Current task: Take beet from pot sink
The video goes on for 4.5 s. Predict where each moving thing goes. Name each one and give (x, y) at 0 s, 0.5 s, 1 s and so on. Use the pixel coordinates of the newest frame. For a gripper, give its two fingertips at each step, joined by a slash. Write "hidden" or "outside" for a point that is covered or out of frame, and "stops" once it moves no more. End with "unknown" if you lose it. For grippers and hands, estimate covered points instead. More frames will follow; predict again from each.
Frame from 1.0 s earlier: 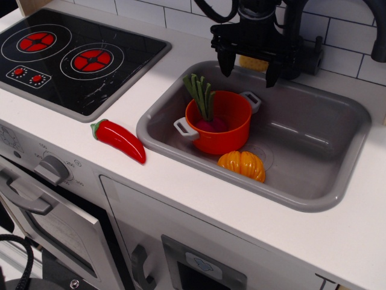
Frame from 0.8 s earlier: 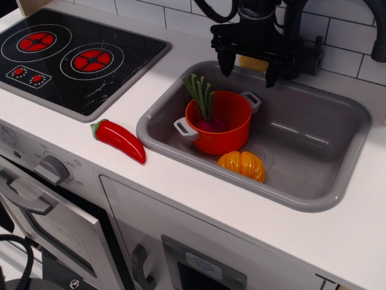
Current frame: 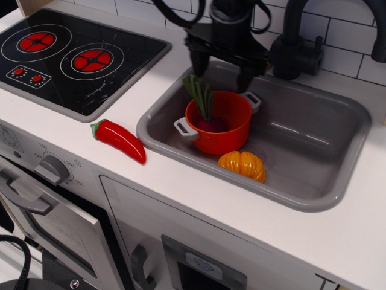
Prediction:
purple toy beet with green stalks: (207, 111) (207, 111) (207, 112) (207, 114) (209, 111) (228, 104) (247, 98) (280, 132) (315, 143) (310, 142)
black robot gripper: (198, 77)/(241, 92) (173, 77)/(216, 90) (185, 97)/(227, 107) (193, 101)/(211, 106) (198, 98)/(210, 101) (216, 87)/(229, 90) (234, 77)/(247, 79) (271, 116)/(284, 118) (311, 129)/(324, 132) (304, 122)/(342, 127)

